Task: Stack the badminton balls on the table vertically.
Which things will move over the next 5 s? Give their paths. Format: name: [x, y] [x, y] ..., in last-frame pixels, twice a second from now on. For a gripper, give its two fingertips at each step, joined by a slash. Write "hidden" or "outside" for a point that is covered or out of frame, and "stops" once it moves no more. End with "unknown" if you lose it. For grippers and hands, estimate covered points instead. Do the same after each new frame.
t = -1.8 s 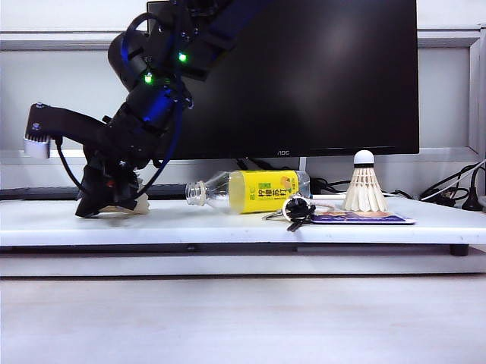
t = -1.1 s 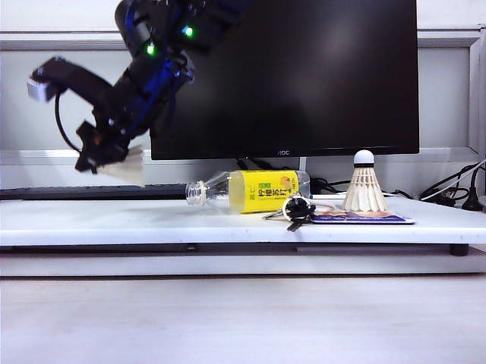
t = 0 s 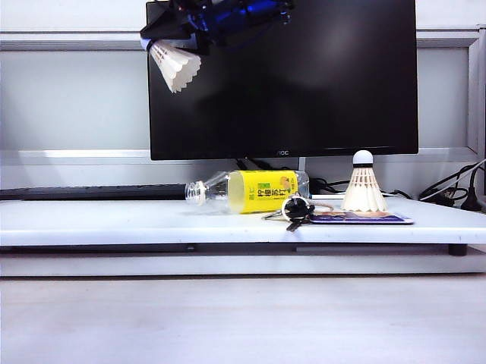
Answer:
white feather shuttlecock: [172, 64] [198, 25] [235, 2] hidden hidden hidden hidden hidden hidden [426, 18] [398, 55]
robot's right gripper: [144, 32]/[152, 38] outside/[178, 0] outside outside outside outside outside outside outside outside [392, 15]/[401, 23]

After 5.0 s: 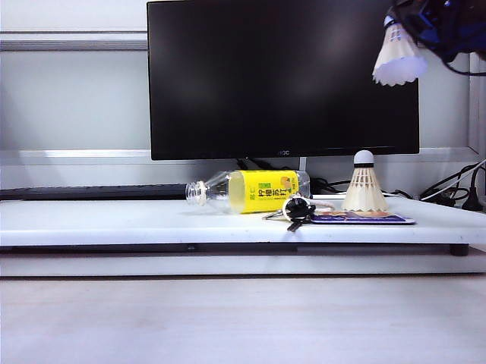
white feather shuttlecock: [398, 55] [377, 104] [365, 127] [367, 154] [362, 158] [362, 159] [363, 161] stops
robot's right gripper: [392, 15]/[401, 23] [369, 65]/[378, 72] [355, 90]/[364, 96] [357, 123]/[366, 128] [350, 126]/[359, 132] [349, 127]/[359, 132] [348, 130]/[360, 136] [345, 128]/[360, 136] [349, 135]/[375, 149] outside/[393, 13] outside

